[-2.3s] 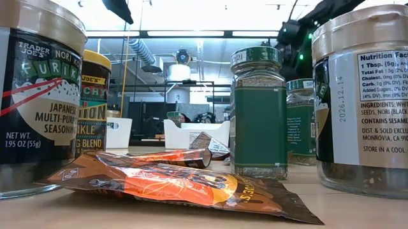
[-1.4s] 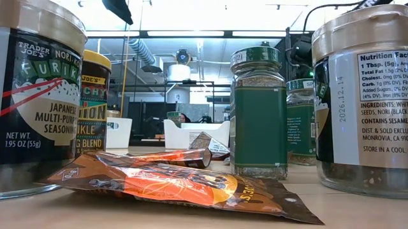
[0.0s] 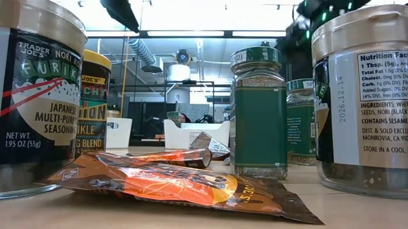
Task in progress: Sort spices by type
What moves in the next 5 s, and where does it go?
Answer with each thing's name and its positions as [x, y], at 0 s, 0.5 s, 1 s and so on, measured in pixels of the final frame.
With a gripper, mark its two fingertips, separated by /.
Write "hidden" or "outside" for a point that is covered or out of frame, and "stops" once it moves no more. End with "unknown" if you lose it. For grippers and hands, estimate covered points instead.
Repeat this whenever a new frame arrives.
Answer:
green-lidded oregano jar: [304, 122] [304, 122] [304, 122] [304, 121] [303, 120] [302, 120] hidden hidden hidden [197, 111] [197, 125]
right gripper: [277, 67]/[286, 69] [261, 48]/[270, 51] [272, 60]/[268, 53] [286, 81]/[276, 68] [293, 97]/[285, 83] [290, 107]/[286, 95] [250, 93]/[254, 91] [225, 92]/[233, 92] [204, 94]/[214, 94] [191, 103]/[204, 102] [191, 117]/[205, 114]

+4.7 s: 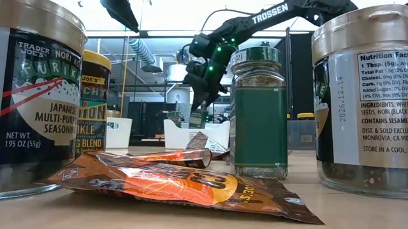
green-lidded oregano jar: [198, 120] [196, 128] [193, 129] stops
gold-lidded furikake jar: [370, 102] [370, 102] [370, 102] [370, 102] [370, 102] [370, 102] [370, 102] [370, 102] [370, 102] [361, 104] [352, 106]
right gripper: [192, 112]/[205, 110] [191, 121]/[205, 117] [187, 121]/[204, 116] [190, 98]/[203, 96] [193, 76]/[203, 77] outside outside outside [338, 32]/[314, 48] [337, 38]/[317, 49] [337, 44]/[321, 51]

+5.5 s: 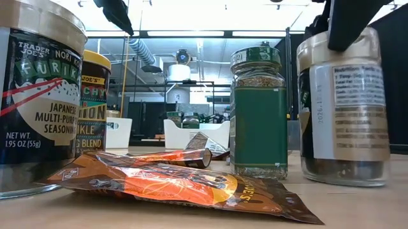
gold-lidded furikake jar: [343, 107] [312, 100] [249, 74] [209, 50] [193, 40] [189, 37] [184, 34] [185, 34] [183, 42] [171, 59] [156, 71]
left gripper: [131, 36]/[134, 34] [131, 36]/[134, 34] [136, 32]/[139, 30] [154, 23]/[151, 10] [171, 26]/[164, 10] [178, 24]/[168, 20] [186, 22]/[173, 29] [189, 23]/[176, 31] [188, 34]/[176, 40] [179, 54]/[165, 57] [157, 75]/[142, 76]
right gripper: [336, 50]/[325, 53] [298, 65]/[308, 62] [239, 49]/[255, 47] [204, 28]/[222, 31] [189, 16]/[209, 24] [185, 13]/[205, 22] [181, 10]/[202, 20] [180, 9]/[201, 20] [184, 15]/[201, 25] [201, 16]/[209, 21] [218, 7]/[223, 9]

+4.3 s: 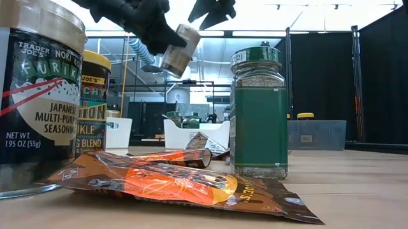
gold-lidded furikake jar: [180, 51] [156, 71] hidden hidden hidden hidden hidden hidden hidden hidden hidden
left gripper: [187, 45]/[173, 50] [167, 68]/[152, 69] [141, 87]/[127, 86] [114, 105]/[103, 103] [104, 115]/[93, 113] [104, 120]/[93, 118] [105, 123]/[94, 120] stops
right gripper: [189, 22]/[200, 29] [219, 8]/[223, 8] [216, 5]/[222, 10] [213, 2]/[222, 11] [216, 5]/[222, 11] [220, 10]/[222, 11] stops

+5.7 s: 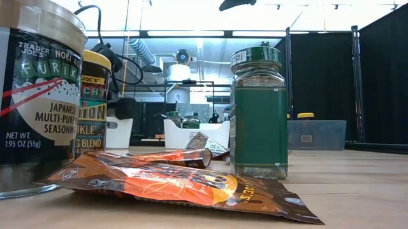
gold-lidded furikake jar: hidden hidden hidden [117, 118] [119, 119] [126, 123] [131, 125] stops
white plastic bin with handle slot: [111, 132] [111, 132] [111, 132] [115, 131] [118, 131] [121, 132] stops
left gripper: [103, 122]/[92, 119] [105, 122]/[94, 119] [106, 123]/[96, 120] [120, 121]/[103, 119] [128, 120]/[108, 117] [135, 117]/[112, 116] [141, 111]/[120, 112] [145, 103]/[128, 105] [142, 65]/[122, 72] [110, 43]/[101, 40] outside
right gripper: [219, 9]/[221, 11] [218, 6]/[222, 12] [217, 3]/[223, 14] [216, 1]/[223, 15] [217, 3]/[224, 16] [216, 8]/[224, 21] [216, 9]/[223, 22] [216, 9]/[223, 21] [221, 12]/[227, 25] [219, 6]/[225, 22] [195, 7]/[222, 15]

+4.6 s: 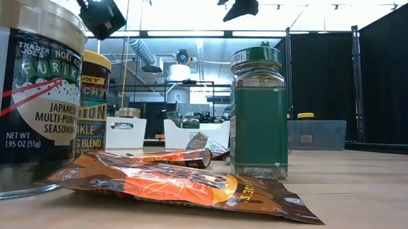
left gripper: [102, 40]/[96, 34] outside outside outside outside [19, 3]/[80, 22] [10, 8]/[79, 28] [3, 12]/[78, 33] [3, 11]/[77, 32] stops
right gripper: [218, 4]/[224, 21] [189, 7]/[222, 13] [182, 7]/[218, 7] [208, 1]/[212, 2] outside outside outside outside outside outside outside

